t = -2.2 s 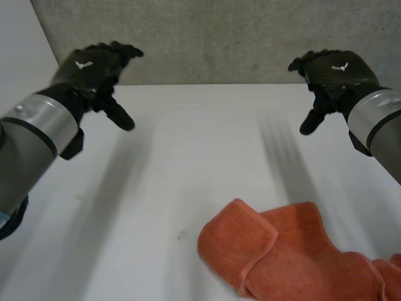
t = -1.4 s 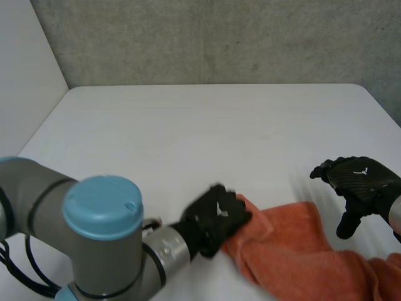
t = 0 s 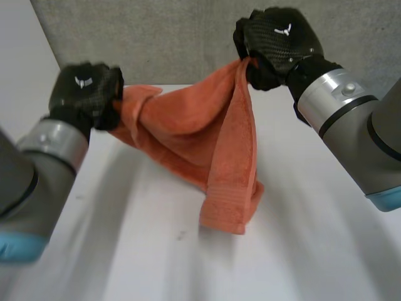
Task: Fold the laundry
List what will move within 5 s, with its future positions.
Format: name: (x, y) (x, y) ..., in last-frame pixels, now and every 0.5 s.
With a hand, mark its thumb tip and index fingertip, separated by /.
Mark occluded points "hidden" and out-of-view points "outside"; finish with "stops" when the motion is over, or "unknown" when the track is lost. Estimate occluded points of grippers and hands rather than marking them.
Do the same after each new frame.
orange towel: (200, 138) (187, 211) (175, 223) (184, 143) (194, 80) (188, 168) (189, 169) (190, 169) (195, 164) (168, 151) (157, 155)
left gloved robot hand: (115, 120)/(120, 96) (138, 216)/(153, 173) (161, 178)/(180, 129) (180, 124)/(190, 99) (164, 93)/(171, 71) (150, 194)/(159, 162) (130, 185)/(140, 155) (150, 195)/(157, 180) (146, 167)/(150, 156) (130, 79)/(135, 70) (125, 69)/(131, 61)
right gloved robot hand: (249, 68)/(242, 57) (238, 176)/(227, 164) (230, 190)/(218, 179) (235, 120)/(229, 109) (239, 86)/(236, 74) (236, 196)/(225, 185) (238, 201)/(227, 189) (239, 204)/(228, 193) (239, 205)/(216, 158) (273, 184)/(264, 134) (261, 186)/(251, 144)

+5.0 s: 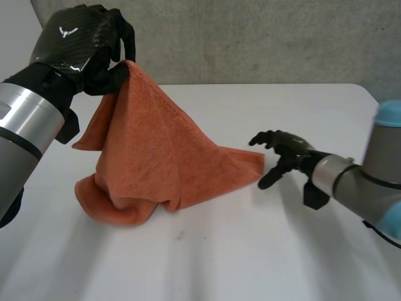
orange towel: (157, 155) (157, 155) (177, 154) (198, 154) (218, 154) (226, 149) (234, 144) (241, 139) (223, 157) (204, 175) (203, 169)
left gloved robot hand: (125, 69)/(131, 61) (122, 72)/(127, 64) (124, 111)/(129, 101) (127, 150)/(132, 139) (129, 189)/(134, 176) (135, 185)/(137, 166) (141, 181)/(140, 155) (147, 176)/(143, 144) (124, 183)/(126, 156) (100, 189)/(109, 169) (99, 186)/(107, 168)
right gloved robot hand: (261, 186)/(251, 144) (259, 132)/(252, 121) (266, 152)/(260, 141) (274, 172)/(267, 161) (282, 191)/(275, 181) (281, 158)/(275, 148) (281, 125)/(275, 114) (280, 92)/(276, 80) (293, 138)/(285, 126) (306, 184)/(294, 171) (310, 192)/(298, 175)

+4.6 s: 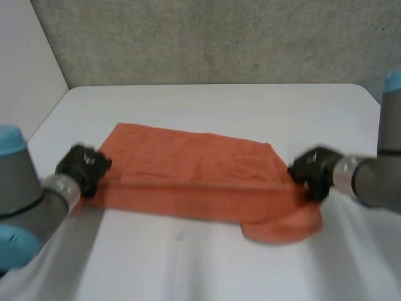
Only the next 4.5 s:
orange towel: (200, 179) (203, 167) (206, 155) (208, 144) (210, 146) (213, 149) (210, 147) (209, 144) (212, 165) (215, 173)
left gloved robot hand: (96, 191)/(105, 171) (99, 185)/(108, 167) (103, 180)/(111, 162) (106, 175)/(113, 158) (106, 176)/(114, 159) (106, 176)/(114, 159) (101, 179)/(108, 161) (94, 178)/(101, 160) (76, 194)/(87, 179) (91, 172)/(103, 159)
right gloved robot hand: (309, 194)/(296, 180) (311, 192)/(299, 174) (313, 190)/(302, 167) (315, 187)/(306, 161) (313, 193)/(305, 169) (311, 198)/(303, 177) (314, 183)/(310, 169) (322, 172)/(320, 164) (351, 199)/(344, 190) (345, 175)/(336, 164)

